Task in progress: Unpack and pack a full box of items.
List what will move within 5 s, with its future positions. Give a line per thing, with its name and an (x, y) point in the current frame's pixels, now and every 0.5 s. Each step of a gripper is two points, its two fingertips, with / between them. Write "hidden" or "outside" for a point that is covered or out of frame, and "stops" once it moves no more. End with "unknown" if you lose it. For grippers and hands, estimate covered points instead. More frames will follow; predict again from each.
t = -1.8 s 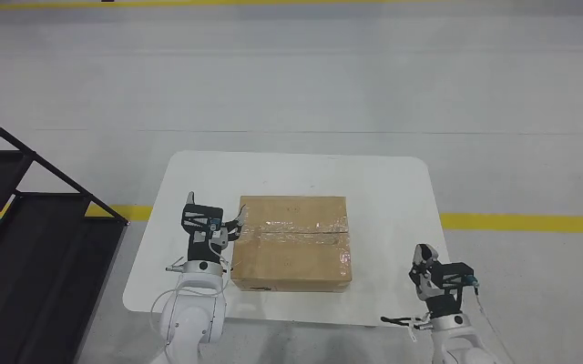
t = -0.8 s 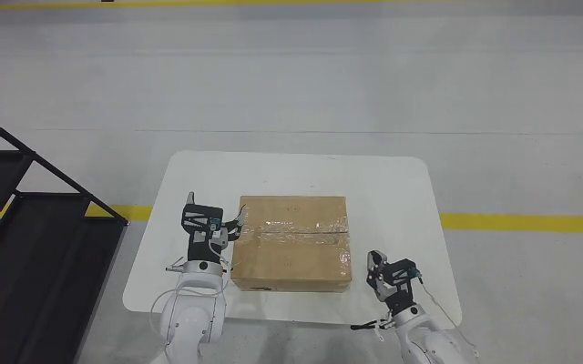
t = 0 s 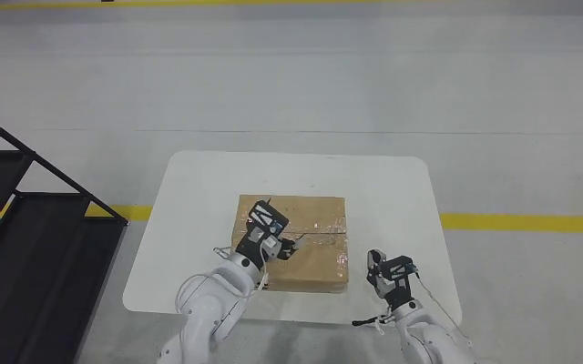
clear packing tape strip: (288, 233) (288, 233) (288, 233) (288, 233) (288, 233) (287, 233) (281, 232) (261, 229) (229, 223) (197, 218) (191, 230)
left gripper: (271, 197)/(305, 235) (288, 206)/(323, 242) (305, 214)/(340, 249) (314, 221)/(347, 254) (312, 226)/(339, 254) (317, 232)/(332, 247) (314, 230)/(318, 234) (270, 215)/(275, 218) (201, 201)/(206, 202) (144, 195)/(148, 196) (119, 194)/(146, 195)
right gripper: (369, 251)/(374, 249) (381, 253)/(387, 251) (393, 255)/(399, 253) (400, 256)/(405, 254) (398, 258)/(403, 256) (397, 258)/(402, 257) (396, 258)/(401, 257) (394, 256)/(399, 254) (389, 252)/(395, 251) (388, 251)/(393, 250) (380, 247)/(386, 244)

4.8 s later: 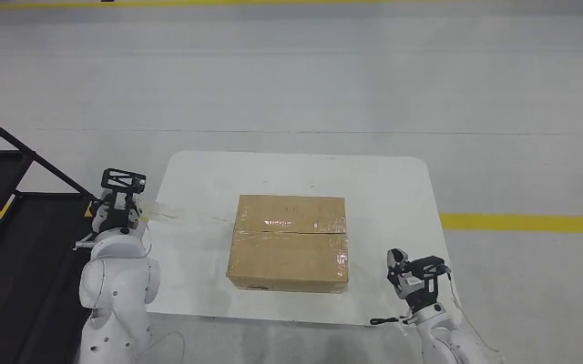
clear packing tape strip: (180, 217) (206, 248) (206, 248) (206, 248) (206, 248) (206, 248) (211, 249) (215, 249) (217, 249) hidden hidden
left gripper: (115, 193)/(119, 194) (125, 196)/(186, 196) (141, 197)/(202, 198) (141, 197)/(202, 198) (141, 197)/(202, 198) (141, 197)/(202, 198) (149, 195)/(209, 198) (175, 195)/(233, 202) (214, 199)/(266, 214) (228, 207)/(274, 227) (241, 217)/(281, 243)
right gripper: (389, 250)/(394, 248) (366, 241)/(374, 237) (344, 243)/(355, 236) (337, 238)/(349, 229) (343, 247)/(348, 241) (338, 265)/(346, 253) (346, 259)/(352, 253) (351, 259)/(355, 257) (351, 267)/(353, 264) (350, 272)/(353, 268) (353, 274)/(358, 268)

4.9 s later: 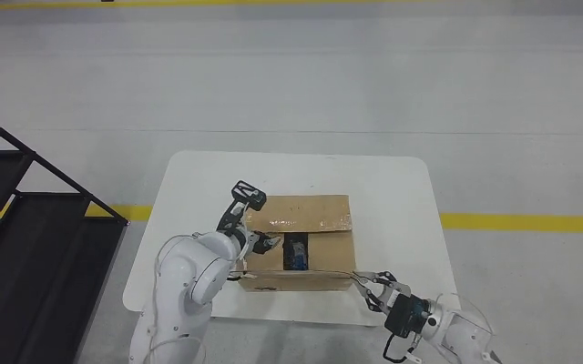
brown cardboard box: (298, 244) (298, 244) (298, 244) (297, 251) (296, 255) (296, 255) (298, 257) (304, 264) (306, 268) (305, 258) (305, 258)
left gripper: (240, 214)/(281, 238) (246, 229)/(281, 259) (252, 242)/(287, 275) (252, 228)/(289, 258) (258, 216)/(295, 247) (273, 209)/(300, 243) (287, 212)/(300, 240) (297, 222)/(304, 238) (302, 204)/(303, 213) (291, 152)/(293, 162) (293, 163)/(295, 174)
right gripper: (350, 276)/(353, 272) (367, 269)/(378, 251) (366, 249)/(369, 247) (354, 276)/(356, 273) (351, 293)/(353, 290) (371, 286)/(374, 284) (392, 276)/(395, 273) (389, 278)/(393, 276) (398, 273)/(402, 270) (405, 273)/(409, 270) (406, 274)/(410, 271)

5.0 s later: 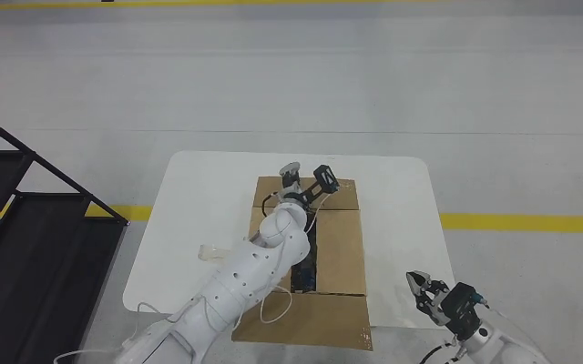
brown cardboard box: (305, 258) (305, 258) (305, 258) (305, 258) (305, 258) (301, 258) (299, 258) (299, 258) (297, 256) (297, 256) (282, 256)
left gripper: (293, 163)/(295, 174) (268, 161)/(301, 184) (265, 188)/(306, 210) (267, 221)/(310, 241) (270, 254)/(314, 272) (275, 254)/(303, 264) (279, 255)/(294, 258) (281, 254)/(291, 256) (278, 252)/(286, 249) (271, 232)/(278, 228) (248, 229)/(255, 225)
right gripper: (406, 274)/(410, 271) (403, 269)/(408, 267) (400, 270)/(405, 267) (397, 272)/(401, 269) (394, 274)/(398, 271) (392, 275)/(396, 273) (391, 276)/(395, 274) (390, 277)/(394, 274) (393, 274)/(396, 271) stops

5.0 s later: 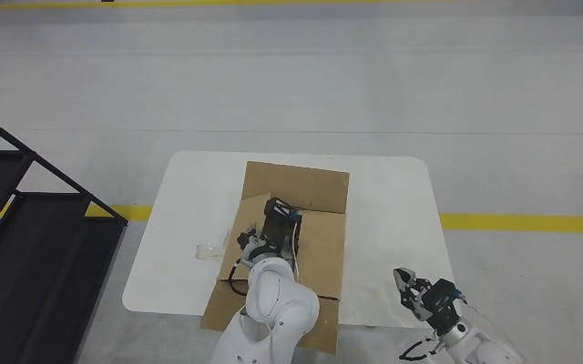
brown cardboard box: (282, 256) (282, 256) (281, 258) (281, 258) (281, 258) (282, 258) (284, 258) (306, 248) (317, 241) (318, 237) (321, 237)
clear packing tape strip: (212, 250) (212, 250) (211, 250) (211, 250) (211, 250) (212, 250) (213, 250) (224, 248) (231, 247) stops
clear plastic bottle with blue label: hidden hidden hidden hidden (283, 263) (284, 262) (286, 261) hidden (313, 249) (315, 246) (317, 246)
left gripper: (248, 229)/(255, 225) (251, 232)/(257, 228) (255, 255)/(262, 250) (251, 248)/(257, 252) (251, 241)/(258, 246) (256, 241)/(264, 242) (264, 246)/(272, 240) (268, 231)/(275, 227) (266, 225)/(273, 224) (263, 220)/(270, 219) (265, 216)/(273, 216)
right gripper: (394, 270)/(398, 268) (395, 271)/(399, 269) (396, 274)/(401, 271) (399, 277)/(404, 274) (400, 279)/(405, 277) (400, 280)/(405, 277) (400, 279)/(404, 277) (404, 274)/(408, 271) (408, 265)/(413, 262) (393, 236)/(398, 233) (364, 230)/(368, 226)

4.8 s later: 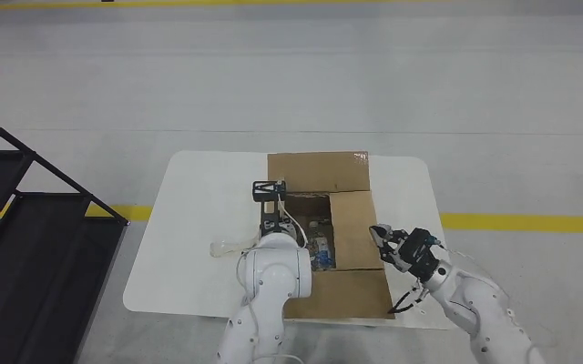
brown cardboard box: (322, 237) (318, 237) (318, 237) (315, 237) (310, 236) (310, 236) (310, 236) (310, 236) (310, 236) (308, 236) (302, 239)
clear plastic bottle with blue label: (319, 246) (313, 246) (313, 246) (313, 246) (313, 246) (313, 246) (313, 246) (313, 246) (313, 246) (312, 246) (307, 249)
left gripper: (267, 217)/(274, 217) (262, 215)/(271, 215) (232, 207)/(280, 213) (216, 207)/(264, 225) (204, 213)/(246, 232) (227, 200)/(273, 215) (266, 199)/(308, 207) (351, 240)/(361, 231) (349, 238)/(359, 230) (349, 240)/(359, 232) (356, 244)/(368, 236)
right gripper: (369, 228)/(373, 226) (357, 231)/(361, 227) (358, 232)/(362, 228) (360, 231)/(363, 228) (361, 231)/(364, 227) (387, 223)/(391, 220) (409, 221)/(414, 219) (410, 243)/(414, 240) (395, 248)/(400, 246) (380, 252)/(385, 250) (372, 257)/(376, 254)

